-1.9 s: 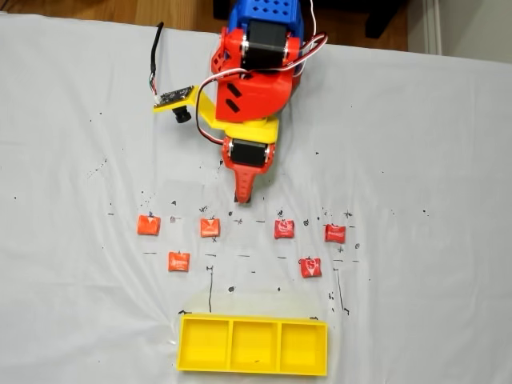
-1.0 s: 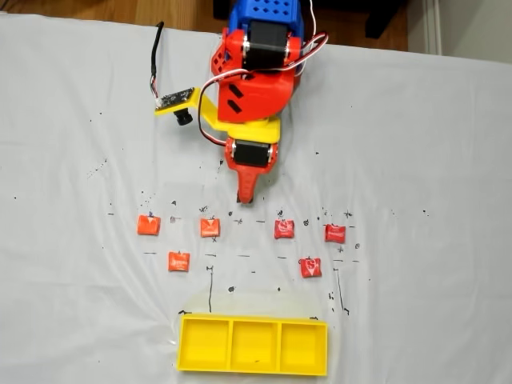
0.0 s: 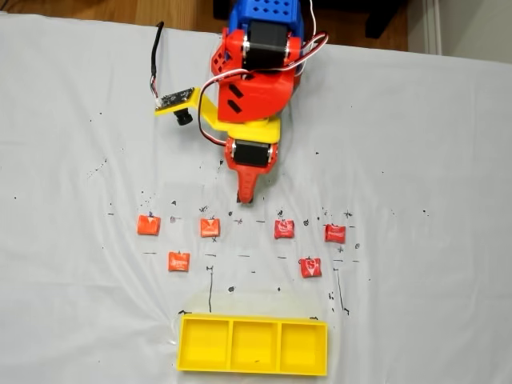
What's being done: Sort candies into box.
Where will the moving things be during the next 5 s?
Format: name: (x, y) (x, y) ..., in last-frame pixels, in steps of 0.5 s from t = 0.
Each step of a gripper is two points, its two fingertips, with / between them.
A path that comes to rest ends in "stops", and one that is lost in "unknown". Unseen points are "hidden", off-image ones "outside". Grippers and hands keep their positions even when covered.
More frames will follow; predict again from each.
gripper: (251, 196)/(251, 196) (261, 197)/(261, 197) (272, 198)/(272, 198) (289, 188)/(289, 188) (336, 199)/(336, 199) (356, 220)/(356, 220) (355, 226)/(399, 219) (364, 240)/(424, 228) (365, 253)/(428, 240) (364, 251)/(423, 237) (367, 252)/(419, 240)

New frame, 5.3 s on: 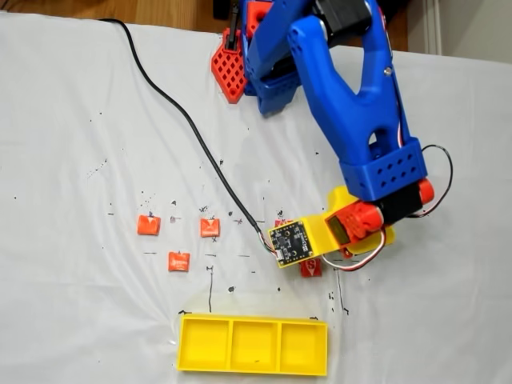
red wrapped candy: hidden hidden hidden (310, 345) (305, 345) (301, 348) (298, 343) (298, 337) stops
gripper: (366, 254)/(385, 249) (353, 263)/(370, 260) (345, 341)/(366, 340) (336, 378)/(356, 378) (330, 372)/(349, 372) (331, 379)/(350, 379) (334, 378)/(392, 376) (335, 358)/(343, 358) (329, 284)/(329, 284) (335, 271)/(381, 261) (332, 275)/(385, 263)

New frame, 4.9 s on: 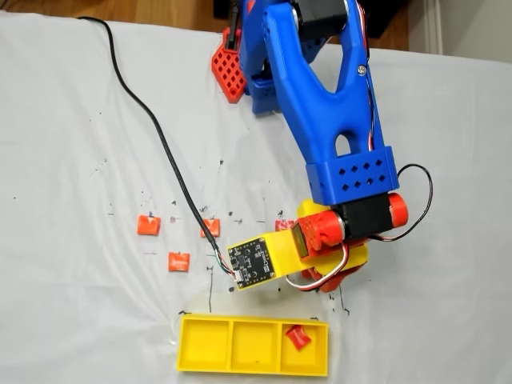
red wrapped candy: (310, 267) hidden hidden hidden hidden hidden hidden hidden hidden hidden (258, 333)
gripper: (332, 273)/(383, 262) (332, 282)/(390, 269) (330, 287)/(384, 274) (331, 290)/(347, 286) (313, 309)/(331, 307) (279, 356)/(300, 357) (271, 367)/(290, 367) (269, 359)/(321, 361) (269, 345)/(300, 346) (279, 270)/(282, 269) (286, 236)/(322, 231)

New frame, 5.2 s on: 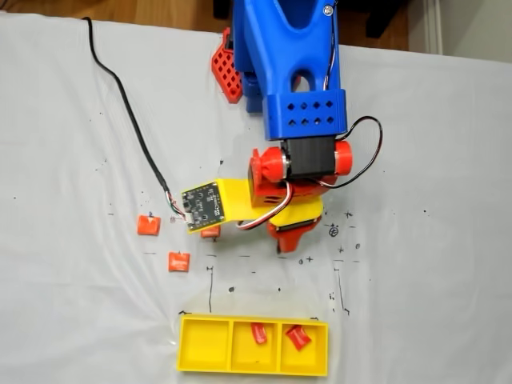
gripper: (289, 232)/(340, 224) (295, 239)/(353, 228) (305, 252)/(361, 239) (301, 255)/(315, 252) (258, 296)/(275, 296) (227, 355)/(243, 356) (218, 363)/(234, 364) (218, 360)/(285, 365) (209, 337)/(214, 337) (211, 255)/(213, 255) (210, 238)/(249, 233)

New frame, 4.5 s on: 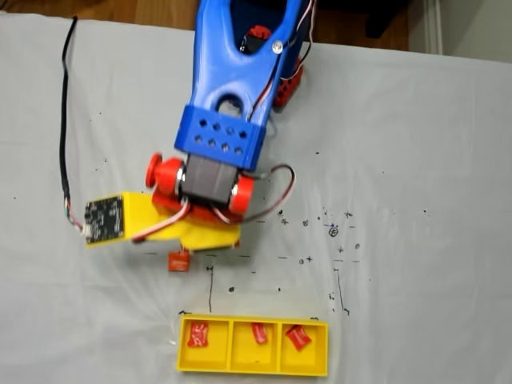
orange wrapped candy: hidden hidden hidden hidden hidden hidden hidden (275, 295) (304, 324) (302, 347) (300, 350)
gripper: (211, 255)/(213, 255) (210, 238)/(249, 233) (209, 239)/(265, 232) (216, 243)/(273, 236) (217, 251)/(274, 246) (218, 253)/(235, 252) (221, 252)/(239, 251) (275, 294)/(295, 293) (338, 345)/(358, 342) (330, 380)/(350, 379) (325, 378)/(345, 375)

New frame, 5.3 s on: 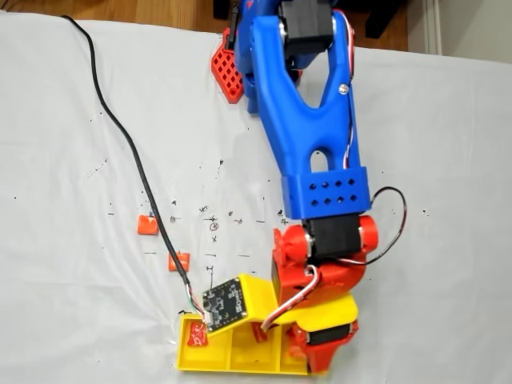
orange wrapped candy: (300, 349) (291, 356) stops
gripper: (329, 373)/(364, 368) (328, 366)/(391, 356) (310, 358)/(311, 358) (249, 274)/(249, 274) (176, 245)/(177, 245) (167, 275)/(168, 275) (175, 274)/(228, 264) (175, 279)/(226, 269) (184, 282)/(235, 273) (182, 291)/(230, 282) (185, 290)/(228, 282)

